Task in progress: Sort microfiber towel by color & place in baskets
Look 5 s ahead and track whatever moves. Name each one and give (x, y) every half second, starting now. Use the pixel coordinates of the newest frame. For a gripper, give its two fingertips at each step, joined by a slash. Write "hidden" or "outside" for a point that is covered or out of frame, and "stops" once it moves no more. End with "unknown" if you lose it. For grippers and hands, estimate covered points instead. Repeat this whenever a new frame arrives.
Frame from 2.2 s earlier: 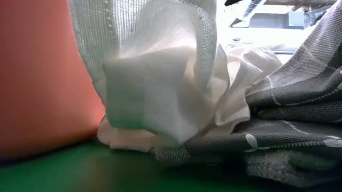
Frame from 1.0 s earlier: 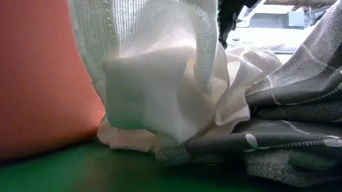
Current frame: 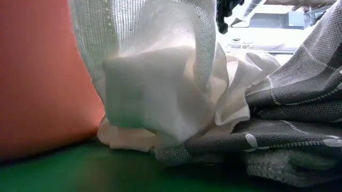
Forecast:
black robot gripper: (206, 51)/(210, 51) (217, 22)/(222, 22) (223, 4)/(229, 4) outside outside outside outside outside outside outside outside

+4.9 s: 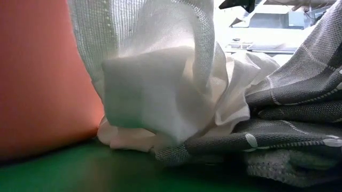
white towel: (168, 75) (168, 75) (168, 75) (168, 75) (168, 75) (168, 74) (169, 73) (171, 70) (182, 61) (189, 54) (187, 52)

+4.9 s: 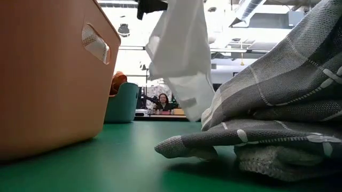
white towel: (182, 54) (207, 41) (199, 37) hidden hidden hidden hidden hidden (96, 41) stops

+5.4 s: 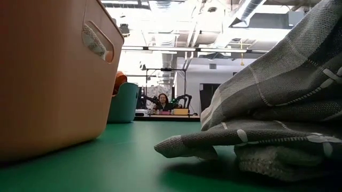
white towel: (98, 43) (96, 45) (96, 45) (97, 44) (98, 43) (102, 44) (105, 45) stops
dark grey plaid towel: (283, 92) (283, 92) (283, 92) (283, 92) (283, 92) (283, 92) (283, 92) (283, 92) (283, 91) (280, 88) (266, 79)

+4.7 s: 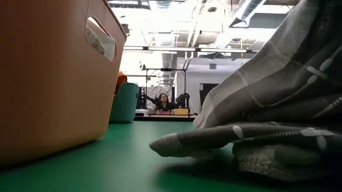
dark grey plaid towel: (278, 86) (255, 72) (226, 70) (215, 68) (215, 66) (190, 55) (158, 41) (127, 28) (126, 30) (133, 36) (144, 48)

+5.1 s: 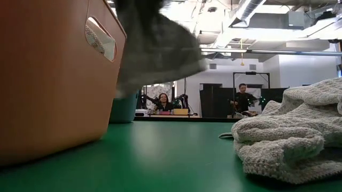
dark grey plaid towel: (147, 51) (122, 54) (116, 69) (120, 69) (116, 81) (115, 85) (116, 83) (118, 80) (121, 77) (120, 81) (119, 85)
black robot gripper: outside outside (106, 43)/(110, 43) (112, 53)/(116, 53) (107, 77)/(111, 77) (106, 86)/(113, 86) (107, 80)/(115, 80) (108, 70)/(118, 70) (108, 60)/(120, 60) (108, 70)/(119, 70) (107, 81)/(117, 81)

